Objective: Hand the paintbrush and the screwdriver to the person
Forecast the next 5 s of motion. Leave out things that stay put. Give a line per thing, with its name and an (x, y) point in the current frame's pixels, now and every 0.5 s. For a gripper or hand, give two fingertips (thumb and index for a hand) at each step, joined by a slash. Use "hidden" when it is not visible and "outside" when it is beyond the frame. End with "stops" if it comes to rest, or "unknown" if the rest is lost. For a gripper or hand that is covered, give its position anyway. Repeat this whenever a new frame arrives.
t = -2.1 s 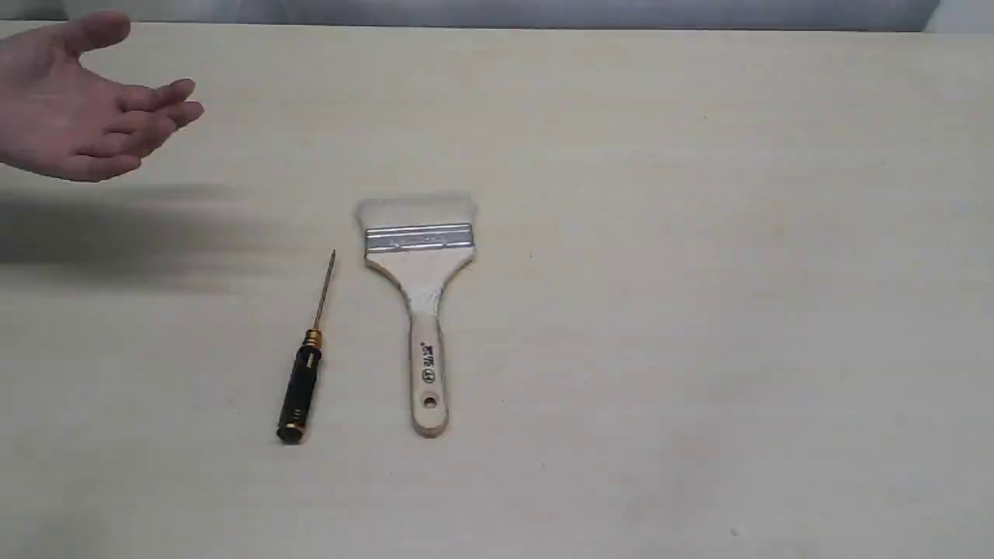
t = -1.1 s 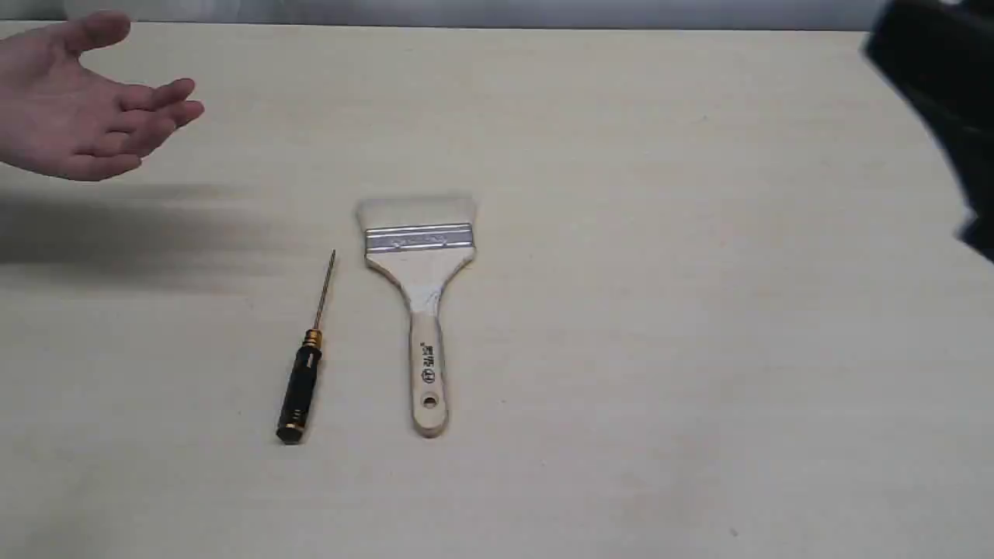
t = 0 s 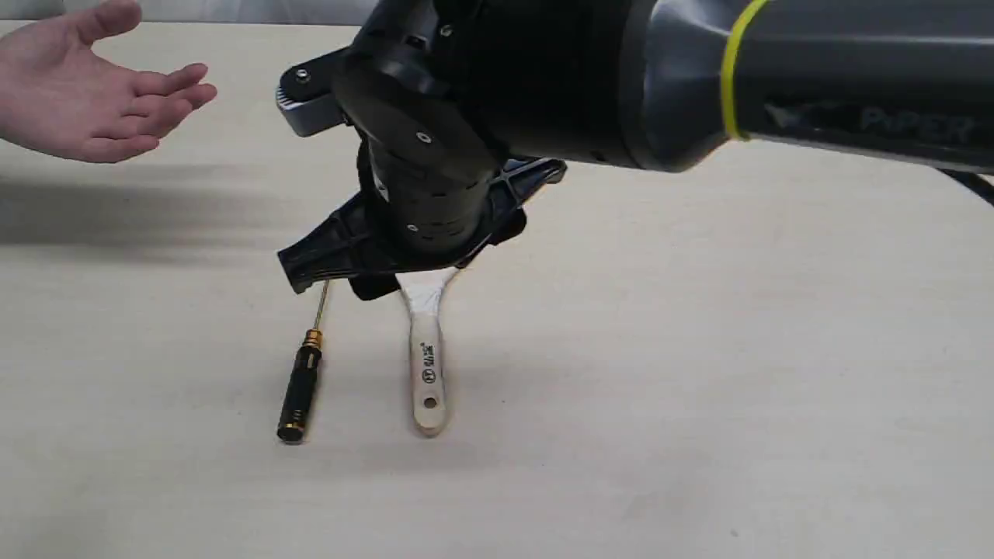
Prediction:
wide wooden paintbrush: (421, 304) (421, 304) (421, 304) (418, 303) (405, 293) (375, 231) (240, 49) (156, 90) (88, 174) (3, 214) hidden
black robot gripper: (373, 295)/(488, 242) (382, 337)/(483, 292) (379, 334)/(467, 301) (379, 330)/(450, 310) (390, 316)/(430, 307) (363, 262)/(403, 249) (231, 79)/(276, 66) (159, 120)/(202, 108) (143, 150)/(198, 133) (199, 113)/(288, 93) (291, 213)/(373, 188)
human hand: (137, 11)/(203, 70) (137, 14)/(203, 71) (138, 16)/(204, 73) (138, 18)/(205, 76) (139, 22)/(205, 82) (142, 33)/(209, 91) (152, 75)/(221, 119) (176, 92)/(240, 130) (153, 106)/(205, 157) (93, 113)/(78, 211) outside

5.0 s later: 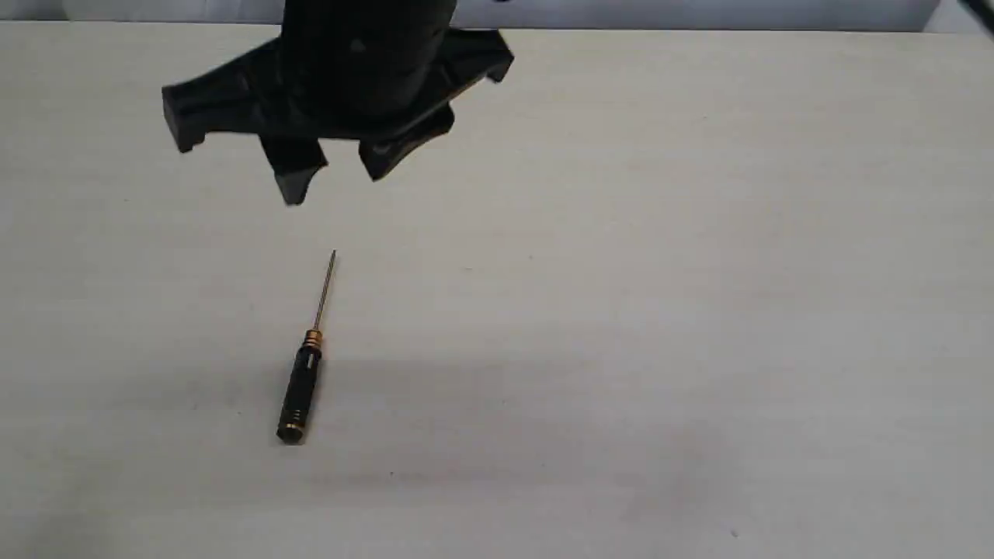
black and gold screwdriver: (308, 360) (308, 360) (308, 360) (301, 364) (288, 371) (224, 319) (141, 245) (70, 182) hidden hidden hidden
black robot gripper: (292, 203)/(374, 179) (284, 319)/(356, 293) (281, 378)/(347, 355) (279, 395)/(334, 376) (278, 402)/(315, 384) (216, 320)/(262, 303) (132, 207)/(195, 190) (59, 109)/(137, 92) outside outside outside
human hand: outside (183, 8)/(244, 71) (163, 4)/(242, 69) (156, 0)/(251, 58) (178, 0)/(270, 43) (173, 33)/(249, 91) (159, 79)/(215, 161) (148, 118)/(185, 222) outside outside outside

